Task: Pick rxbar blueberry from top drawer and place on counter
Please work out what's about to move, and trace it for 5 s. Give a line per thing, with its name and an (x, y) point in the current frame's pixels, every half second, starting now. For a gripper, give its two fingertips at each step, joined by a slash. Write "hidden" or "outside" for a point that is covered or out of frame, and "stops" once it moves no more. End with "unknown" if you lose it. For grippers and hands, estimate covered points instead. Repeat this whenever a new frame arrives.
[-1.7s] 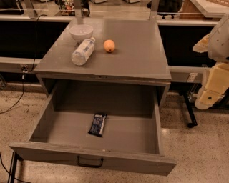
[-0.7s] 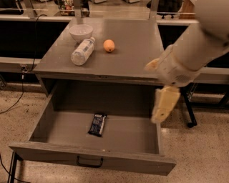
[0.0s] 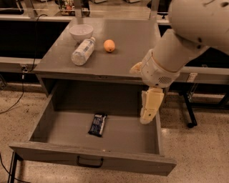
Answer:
robot gripper with yellow fingers: (130, 72)/(144, 122) (110, 90)/(126, 132) (103, 97)/(119, 136) (100, 99)/(117, 136) (92, 100)/(111, 134) (90, 100)/(116, 129) (88, 100)/(120, 124) (85, 102)/(123, 121) (83, 106)/(123, 119) (81, 111)/(121, 121) (84, 116)/(118, 124)

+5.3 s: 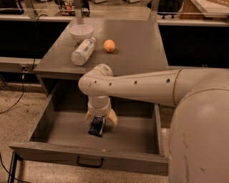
dark blue rxbar blueberry: (98, 125) (99, 126) (100, 127) (101, 125) (102, 118) (104, 103) (107, 85) (116, 70) (126, 55) (135, 47) (143, 51)
robot gripper with yellow fingers: (86, 119)/(115, 125) (91, 123)/(108, 127) (92, 124)/(107, 127) (93, 122)/(108, 125) (94, 113)/(110, 117) (96, 100)/(112, 104) (99, 83)/(116, 87) (109, 66)/(125, 73) (119, 49)/(134, 59) (129, 39)/(142, 52) (140, 44)/(148, 57)

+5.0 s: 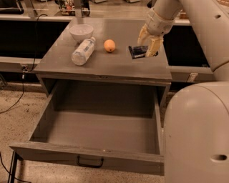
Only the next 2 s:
dark blue rxbar blueberry: (143, 51) (134, 59) (130, 61) stops
robot gripper with yellow fingers: (140, 44)/(148, 57) (132, 53)/(139, 64) (128, 55)/(134, 66) (125, 44)/(141, 71) (127, 40)/(146, 69)

